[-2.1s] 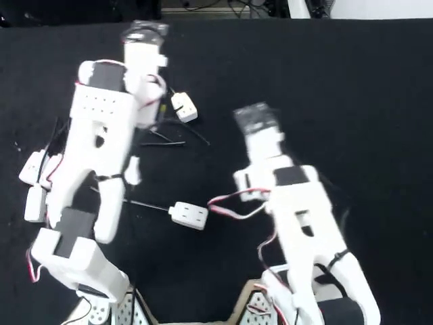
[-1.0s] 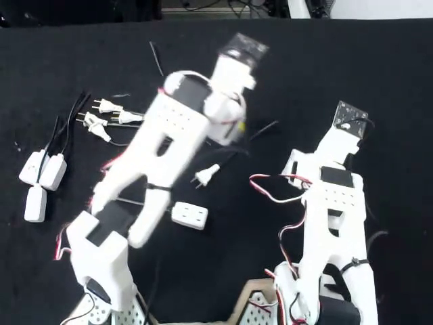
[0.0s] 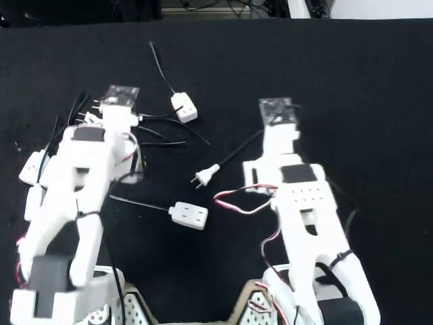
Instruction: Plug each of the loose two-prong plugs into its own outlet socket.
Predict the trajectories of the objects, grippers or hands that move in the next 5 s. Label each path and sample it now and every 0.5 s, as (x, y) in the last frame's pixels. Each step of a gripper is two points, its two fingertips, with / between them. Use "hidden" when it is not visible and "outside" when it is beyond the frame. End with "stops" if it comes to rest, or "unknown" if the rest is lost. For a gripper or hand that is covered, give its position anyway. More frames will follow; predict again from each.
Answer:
white two-prong plug with black cord: (209, 173) (209, 173) (209, 173) (209, 173) (209, 173) (209, 173) (209, 173) (209, 173) (210, 176) (214, 189) (218, 200)
white outlet socket with black cord: (186, 215) (186, 215) (186, 215) (184, 213) (182, 212) (178, 209) (163, 200) stops
left gripper: (129, 172)/(143, 171) (125, 188)/(140, 187) (116, 184)/(132, 181) (113, 183)/(129, 178) stops
right gripper: (256, 186)/(272, 184) (215, 219)/(228, 208) (209, 226)/(221, 214) (203, 225)/(214, 213) (198, 220)/(209, 208) (197, 221)/(206, 209) (191, 204)/(200, 191) (213, 187)/(218, 171) (220, 180)/(222, 167) (224, 192)/(226, 184) (228, 202)/(229, 198)

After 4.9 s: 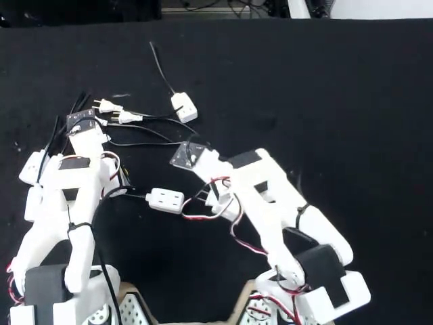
white two-prong plug with black cord: (218, 200) (215, 204) (213, 205) (197, 188) (171, 181) (160, 188) (156, 187) (155, 187) (158, 184) (159, 182) (162, 180)
left gripper: (112, 184)/(129, 179) (112, 183)/(128, 177) (112, 182)/(128, 177) (112, 182)/(128, 177) (110, 177)/(129, 172) (107, 167)/(131, 165) (116, 166)/(139, 167) (122, 170)/(144, 170) (121, 170)/(145, 169) (121, 168)/(145, 167) (125, 170)/(149, 169)
right gripper: (228, 202)/(229, 198) (222, 209)/(224, 204) (220, 211)/(223, 206) (205, 196)/(208, 191) (180, 190)/(183, 185) (168, 197)/(172, 192) (164, 196)/(168, 191) (163, 196)/(167, 191) (166, 194)/(170, 190) (167, 192)/(171, 188) (170, 191)/(174, 187)

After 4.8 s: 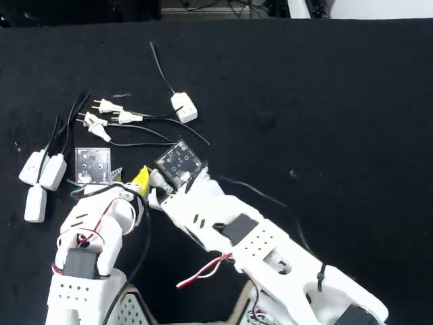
white two-prong plug with black cord: (160, 181) (166, 179) (163, 182) (162, 185) (162, 186) (161, 185) (161, 183) (162, 178) (167, 174) (168, 182) (161, 188)
left gripper: (122, 168)/(145, 166) (130, 173)/(154, 174) (122, 170)/(145, 169) (124, 171)/(147, 171) (125, 172)/(149, 172) (126, 171)/(150, 172) (125, 171)/(149, 171) (128, 174)/(152, 174) (127, 177)/(150, 177) (122, 176)/(145, 175) (128, 175)/(151, 175)
right gripper: (168, 192)/(172, 188) (174, 191)/(178, 187) (170, 194)/(175, 190) (170, 196)/(174, 192) (170, 197)/(174, 193) (169, 196)/(173, 191) (168, 193)/(173, 189) (170, 188)/(174, 184) (175, 185)/(179, 181) (175, 192)/(179, 188) (168, 196)/(172, 192)

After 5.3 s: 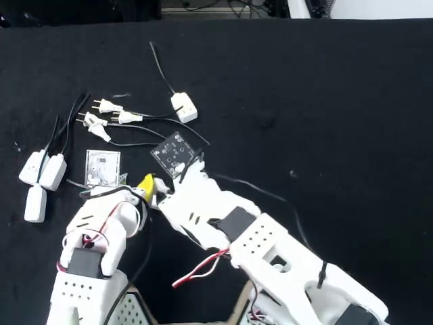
white two-prong plug with black cord: (160, 186) (160, 185) (160, 184) (160, 183) (160, 183) (171, 174) (190, 170) (206, 187) (201, 175) (194, 170) (197, 176)
right gripper: (167, 194)/(171, 190) (167, 193)/(171, 189) (167, 192)/(171, 188) (167, 191)/(171, 187) (168, 190)/(172, 186) (178, 182)/(182, 178) (196, 177)/(200, 173) (212, 194)/(216, 190) (206, 181)/(211, 178) (201, 178)/(205, 174) (204, 184)/(208, 179)

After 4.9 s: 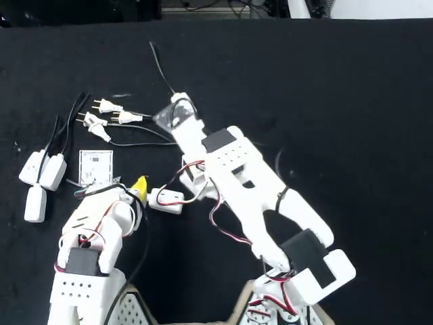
white two-prong plug with black cord: (195, 173) (205, 188) (204, 192) (183, 184) (165, 175) (159, 174) (155, 179) stops
left gripper: (120, 177)/(143, 176) (120, 177)/(143, 176) (120, 177)/(143, 176) (118, 173)/(141, 171) (116, 170)/(140, 167) (116, 169)/(140, 167) (117, 169)/(140, 167) (118, 170)/(141, 169) (119, 171)/(142, 171) (110, 160)/(133, 158) (120, 165)/(144, 164)
right gripper: (202, 181)/(206, 177) (212, 194)/(216, 190) (212, 199)/(216, 194) (192, 192)/(196, 188) (175, 184)/(178, 179) (168, 183)/(172, 179) (163, 188)/(167, 183) stops

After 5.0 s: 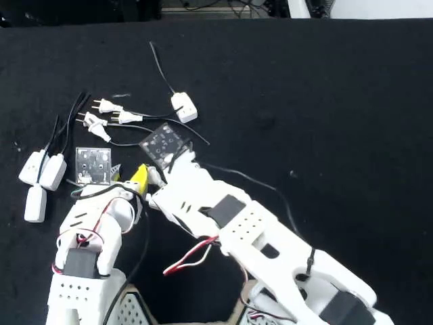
white two-prong plug with black cord: (155, 176) (156, 175) (155, 174) (154, 172) (155, 172) (155, 172) (158, 169) (162, 165) (166, 169) (169, 173) (174, 179)
left gripper: (120, 165)/(144, 164) (121, 167)/(145, 165) (121, 168)/(145, 167) (122, 170)/(145, 170) (123, 171)/(146, 170) (123, 171)/(146, 171) (125, 172)/(148, 172) (127, 174)/(150, 174) (118, 174)/(141, 172) (108, 173)/(132, 169) (110, 175)/(134, 172)
right gripper: (162, 187)/(166, 183) (163, 186)/(167, 181) (162, 185)/(166, 181) (161, 184)/(165, 180) (161, 183)/(166, 179) (161, 183)/(166, 179) (164, 181)/(169, 177) (168, 177)/(173, 173) (173, 180)/(177, 176) (176, 183)/(180, 179) (181, 189)/(185, 184)

